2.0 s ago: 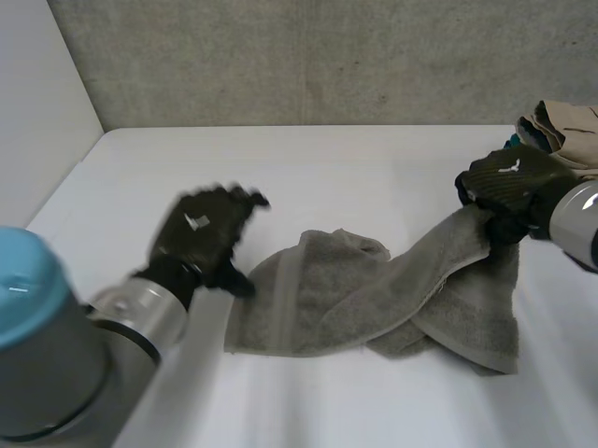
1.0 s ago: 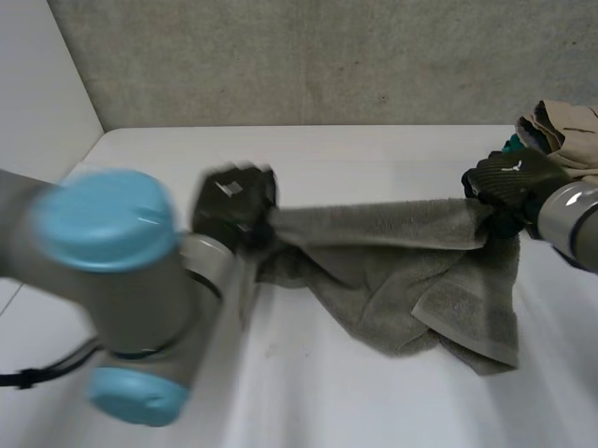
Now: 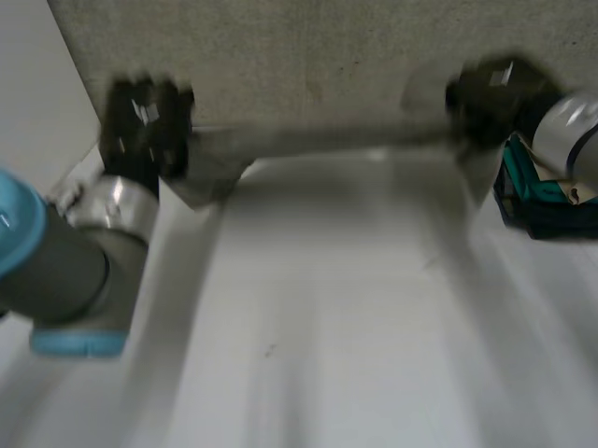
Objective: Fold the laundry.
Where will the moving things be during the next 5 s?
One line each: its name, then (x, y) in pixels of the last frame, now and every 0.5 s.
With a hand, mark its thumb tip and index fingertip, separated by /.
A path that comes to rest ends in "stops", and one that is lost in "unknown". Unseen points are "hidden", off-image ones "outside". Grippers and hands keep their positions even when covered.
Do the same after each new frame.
grey towel: (327, 145) (346, 226) (346, 230) (344, 231) (339, 225) (333, 212) (317, 68) (302, 175) (301, 217) (303, 224) (304, 273)
left black robot hand: (181, 166)/(190, 126) (209, 256)/(225, 207) (205, 256)/(222, 206) (202, 255)/(218, 206) (181, 231)/(196, 187) (139, 179)/(154, 140) outside (155, 246)/(167, 210) (140, 253)/(151, 219) (121, 262)/(131, 231) (84, 311)/(107, 270)
right black robot hand: (470, 135)/(453, 105) (458, 215)/(426, 152) (490, 276)/(465, 217) (492, 295)/(471, 251) (515, 243)/(498, 221) (570, 161)/(545, 134) outside (474, 220)/(461, 196) (479, 232)/(465, 208) (486, 247)/(472, 224) (525, 303)/(488, 270)

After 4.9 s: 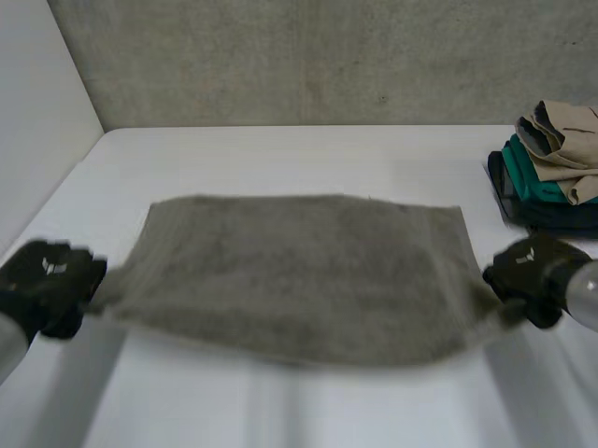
grey towel: (304, 275) (307, 262) (308, 258) (308, 259) (411, 275) (327, 274) (327, 274) (325, 269) (320, 285) (325, 284) (331, 283)
left black robot hand: (73, 327)/(97, 285) (128, 247)/(145, 213) (158, 232)/(174, 184) (172, 260)/(192, 182) (161, 260)/(182, 175) (160, 264)/(179, 175) (176, 267)/(197, 178) (184, 263)/(208, 170) (292, 233)/(311, 132) (298, 235)/(322, 136) (304, 238)/(332, 141)
right black robot hand: (531, 315)/(491, 284) (502, 252)/(476, 216) (491, 246)/(472, 213) (491, 279)/(477, 253) outside (275, 329)/(224, 294) (424, 320)/(397, 273) (313, 297)/(277, 254) (375, 275)/(341, 192) (388, 291)/(349, 210) (401, 308)/(357, 227)

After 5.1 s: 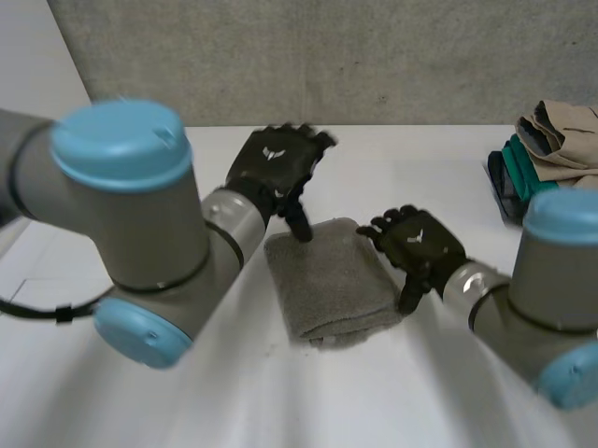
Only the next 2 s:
grey towel: (332, 283) (327, 278) (327, 261) stops
left black robot hand: (306, 238)/(335, 142) (349, 251)/(410, 144) (338, 240)/(401, 144) (327, 257)/(384, 164) (325, 261)/(382, 171)
right black robot hand: (404, 311)/(359, 231) (368, 324)/(322, 249) (365, 265)/(340, 227) (377, 299)/(337, 242) (380, 302)/(340, 245)

